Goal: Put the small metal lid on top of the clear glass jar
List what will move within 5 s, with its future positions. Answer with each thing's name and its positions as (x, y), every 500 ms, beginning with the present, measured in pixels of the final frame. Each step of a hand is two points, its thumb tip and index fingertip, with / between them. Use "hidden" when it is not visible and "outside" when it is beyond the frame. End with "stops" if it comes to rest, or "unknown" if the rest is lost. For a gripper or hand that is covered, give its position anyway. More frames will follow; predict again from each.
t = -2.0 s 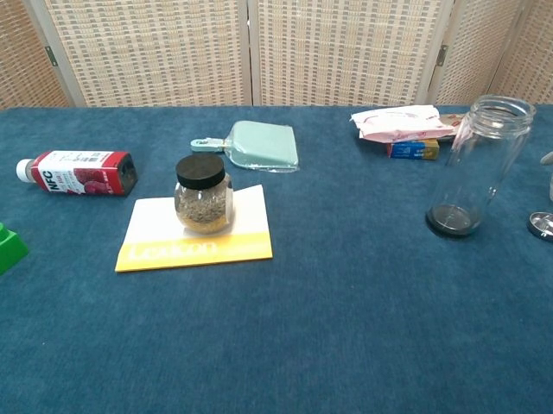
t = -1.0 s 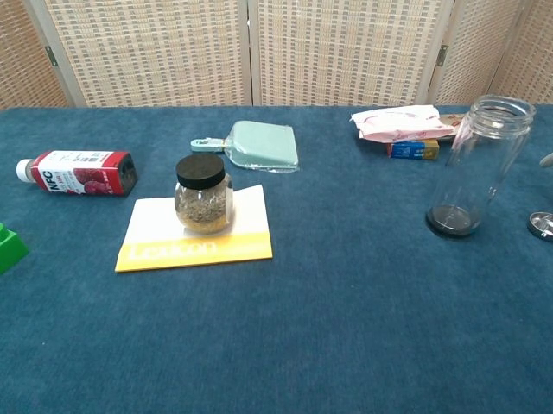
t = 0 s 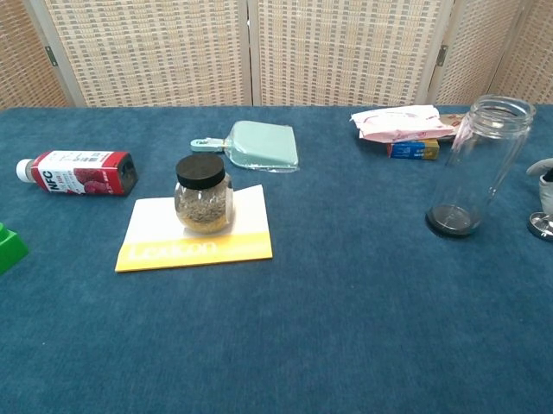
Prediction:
small round metal lid: (546, 227) (546, 227) (548, 227) (550, 219) hidden hidden (519, 92) (507, 101) (504, 111) (500, 116) (500, 118)
five-fingered robot hand: (551, 223)/(550, 216) (551, 222)/(550, 218) (551, 218)/(551, 215) (551, 210)/(551, 207) outside outside (523, 78)/(523, 72) (509, 86)/(509, 81) (510, 98)/(509, 93) (516, 104)/(503, 98) (532, 80)/(503, 68)

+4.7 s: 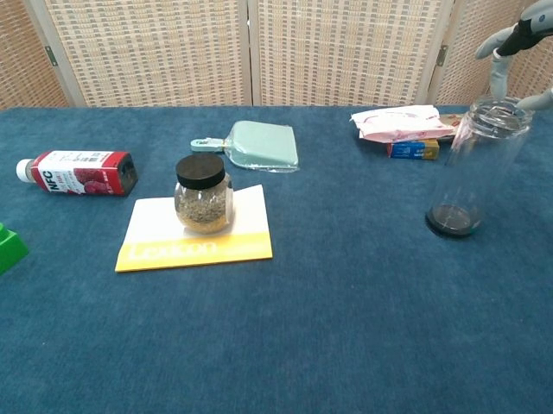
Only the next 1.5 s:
five-fingered robot hand: (518, 105)/(499, 98) (541, 64)/(505, 48) outside outside

